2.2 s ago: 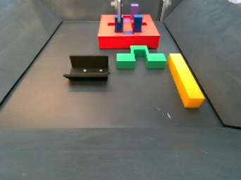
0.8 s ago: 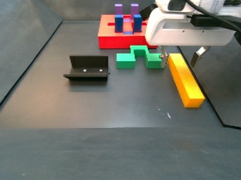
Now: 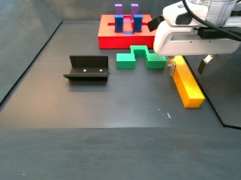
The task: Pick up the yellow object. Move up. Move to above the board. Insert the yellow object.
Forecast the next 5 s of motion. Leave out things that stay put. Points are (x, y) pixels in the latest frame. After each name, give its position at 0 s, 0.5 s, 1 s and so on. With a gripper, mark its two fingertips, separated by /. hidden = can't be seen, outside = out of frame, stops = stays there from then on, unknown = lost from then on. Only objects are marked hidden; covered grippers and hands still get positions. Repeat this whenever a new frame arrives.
yellow rectangular bar: (185, 80) (185, 80) (185, 80) (185, 80) (185, 80) (185, 78) (185, 79) (184, 79) (187, 71) (202, 43) (225, 2)
gripper: (171, 73)/(198, 72) (169, 76)/(197, 75) (167, 79)/(194, 78) (167, 79)/(194, 78) (167, 79)/(194, 78) (175, 77)/(188, 76) (176, 78)/(189, 77) (176, 77)/(188, 77) (177, 68)/(191, 67) (187, 39)/(203, 39) outside

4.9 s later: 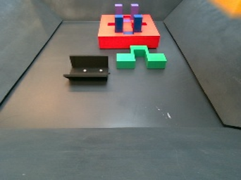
yellow rectangular bar: (225, 2) hidden hidden hidden hidden hidden hidden (124, 6) (128, 8) (129, 9) (128, 10)
gripper: outside outside outside outside outside outside outside (118, 5)/(127, 6) (121, 6)/(130, 6) (124, 9)/(133, 9) (122, 10)/(131, 11)

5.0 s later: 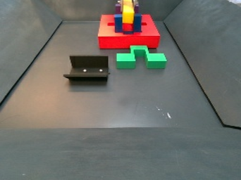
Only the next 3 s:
yellow rectangular bar: (128, 10) (129, 18) (128, 21) stops
gripper: (122, 10)/(131, 11) (123, 19)/(132, 19) (122, 22)/(131, 22) stops

